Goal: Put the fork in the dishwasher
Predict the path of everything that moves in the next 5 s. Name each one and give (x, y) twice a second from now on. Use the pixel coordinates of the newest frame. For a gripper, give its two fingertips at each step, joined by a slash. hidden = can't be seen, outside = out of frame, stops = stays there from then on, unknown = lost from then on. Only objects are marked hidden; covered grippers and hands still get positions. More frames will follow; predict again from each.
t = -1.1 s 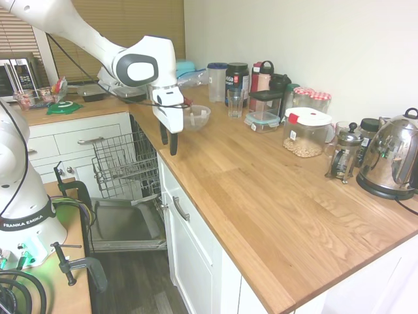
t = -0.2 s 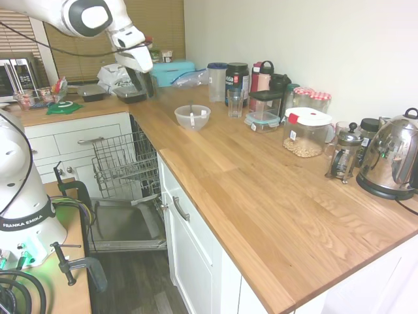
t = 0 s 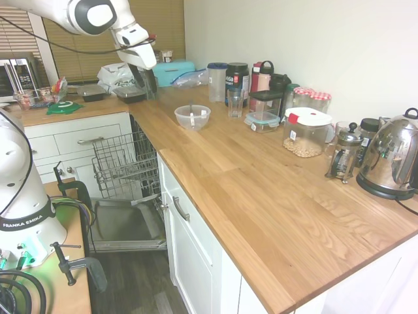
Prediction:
metal fork with white label: (192, 117) (192, 117) (192, 117) (192, 117) (192, 117) (192, 117) (192, 117) (193, 118) (194, 117) (168, 75) (122, 82)
robot gripper: (142, 87)/(154, 92) (163, 92)/(175, 97) (175, 101)/(187, 106) (182, 107)/(194, 112) (186, 114)/(199, 119) (186, 121)/(198, 126) (187, 121)/(196, 123) (190, 119)/(193, 121) (192, 117)/(195, 118) (167, 77)/(170, 78) (120, 84)/(124, 85)

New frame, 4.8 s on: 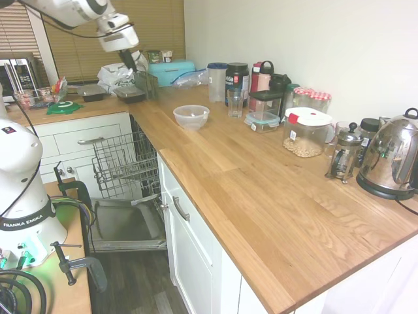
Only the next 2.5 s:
metal fork with white label: (135, 67) (107, 103) (118, 142) (124, 158) (129, 169) (133, 178)
robot gripper: (131, 70)/(135, 71) (106, 106)/(110, 107) (116, 146)/(120, 146) (121, 156)/(126, 156) (118, 140)/(124, 139) (115, 127)/(123, 126)

